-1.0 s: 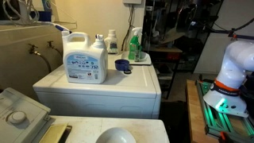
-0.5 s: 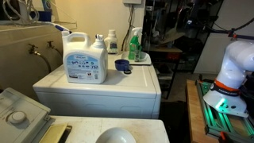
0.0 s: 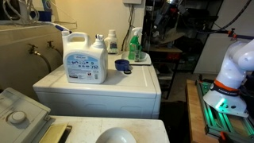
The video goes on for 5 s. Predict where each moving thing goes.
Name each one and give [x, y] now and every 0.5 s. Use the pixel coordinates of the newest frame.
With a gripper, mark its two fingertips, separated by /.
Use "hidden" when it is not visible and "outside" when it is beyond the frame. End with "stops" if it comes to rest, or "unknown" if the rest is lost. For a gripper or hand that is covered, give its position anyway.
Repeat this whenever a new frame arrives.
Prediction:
black marker pen: [137, 52] [137, 52] [137, 52] [137, 52] [137, 52] [137, 52] [137, 52] [137, 42] [134, 34] [125, 53] [122, 55]
gripper: [158, 32]/[153, 33] [150, 40]/[143, 42] [150, 42]/[141, 43] [148, 49]/[141, 50] [143, 47]/[137, 46] [140, 47]/[136, 47] [139, 47]/[137, 47] [140, 34]/[139, 33] [135, 24]/[134, 24] [127, 46]/[125, 46] [124, 47]/[123, 47]

